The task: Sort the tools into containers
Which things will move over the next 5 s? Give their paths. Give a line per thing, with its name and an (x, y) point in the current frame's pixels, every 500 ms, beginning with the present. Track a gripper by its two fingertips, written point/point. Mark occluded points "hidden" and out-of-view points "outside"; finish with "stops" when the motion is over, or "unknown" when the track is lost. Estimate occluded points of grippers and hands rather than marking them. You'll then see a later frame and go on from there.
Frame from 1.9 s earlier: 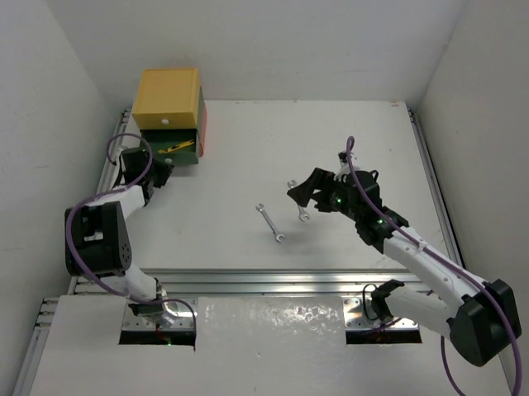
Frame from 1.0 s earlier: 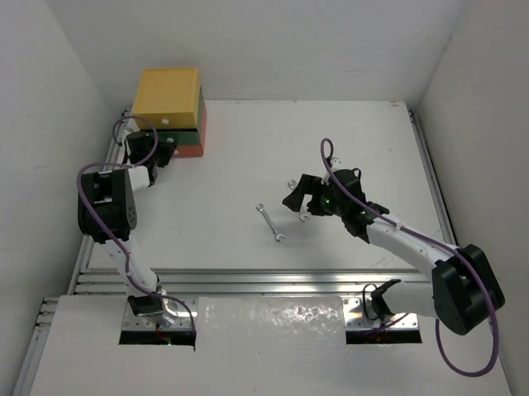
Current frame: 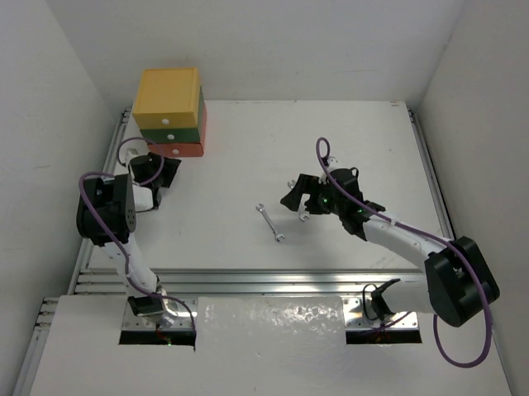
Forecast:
yellow, green and red drawer cabinet: (170, 112) (170, 112) (170, 111) (171, 108) (172, 107) (172, 106) (172, 106) (172, 106) (172, 106) (172, 106) (182, 113)
red drawer: (177, 137) (177, 137) (177, 135) (178, 133) (178, 132) (176, 136) (175, 142) (175, 143) (175, 143) (175, 142) (178, 151)
robot's left gripper: (175, 168)/(179, 160) (176, 159)/(179, 152) (173, 153)/(175, 147) (175, 148)/(176, 144) (175, 145)/(176, 143) (174, 151)/(175, 149) (173, 169)/(173, 169) (159, 140)/(165, 131) (161, 148)/(167, 138) (165, 152)/(169, 146) (164, 159)/(165, 157)

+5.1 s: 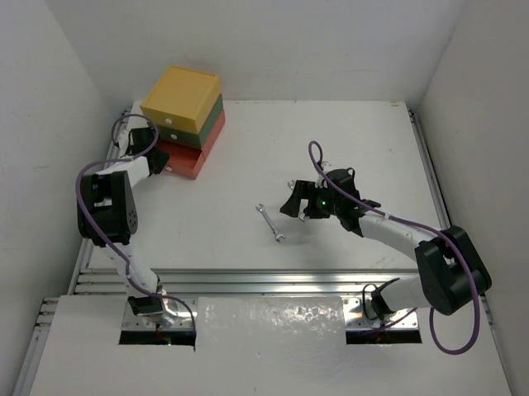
silver wrench: (270, 223) (270, 223) (270, 223) (273, 227) (265, 224) (249, 225) (245, 222) (175, 154) (175, 155) (176, 162) hidden
robot's left gripper: (164, 161)/(166, 159) (168, 171)/(173, 162) (158, 171)/(169, 151) (175, 187)/(189, 173) (220, 216)/(228, 208) (238, 207)/(242, 204) (243, 198)/(243, 198) (163, 139)/(163, 139) (158, 142)/(160, 139) (157, 150)/(166, 130) (143, 139)/(155, 117)
robot's right gripper: (282, 209)/(303, 210) (268, 209)/(289, 206) (267, 223)/(276, 218) (271, 221)/(271, 221) (266, 222)/(266, 222) (246, 225)/(246, 225) (237, 226)/(255, 212) (280, 201)/(306, 191) (290, 208)/(316, 200) (289, 211)/(313, 206) (293, 199)/(298, 197)

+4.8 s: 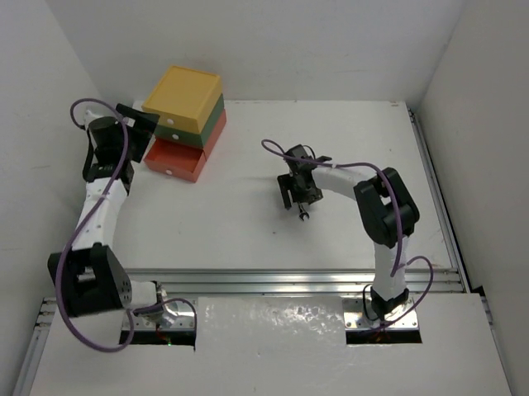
red drawer: (179, 155) (179, 155) (179, 155) (179, 155) (179, 155) (179, 155) (179, 155) (179, 155) (182, 150) (190, 136) (192, 133)
silver wrench: (298, 200) (293, 207) (284, 213) (262, 219) (223, 191) (178, 159) (176, 158) (179, 162) (179, 162) hidden hidden
robot's left gripper: (146, 139)/(156, 116) (159, 159)/(172, 143) (243, 203)/(257, 196) (271, 193)/(272, 193) (218, 166)/(218, 166) (148, 134)/(148, 134) (155, 149)/(160, 129) (160, 184)/(161, 181) (178, 172)/(178, 172) (188, 151)/(188, 151) (195, 151)/(195, 151)
robot's right gripper: (290, 206)/(309, 202) (294, 198)/(294, 198) (282, 207)/(282, 207) (262, 214)/(262, 214) (273, 200)/(291, 194) (286, 205)/(306, 200) (285, 210)/(305, 204) (283, 211)/(303, 204) (284, 214)/(304, 207) (283, 218)/(302, 211) (283, 218)/(302, 211)

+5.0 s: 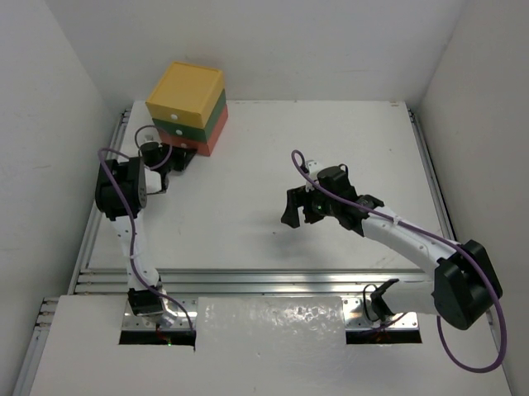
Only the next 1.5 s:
robot's left gripper: (197, 149)/(197, 149) (186, 155)/(196, 139) (143, 180)/(170, 166) (127, 197)/(155, 181)
robot's right gripper: (283, 218)/(302, 211) (299, 207)/(324, 198) (352, 212)/(385, 207) (355, 228)/(387, 224)

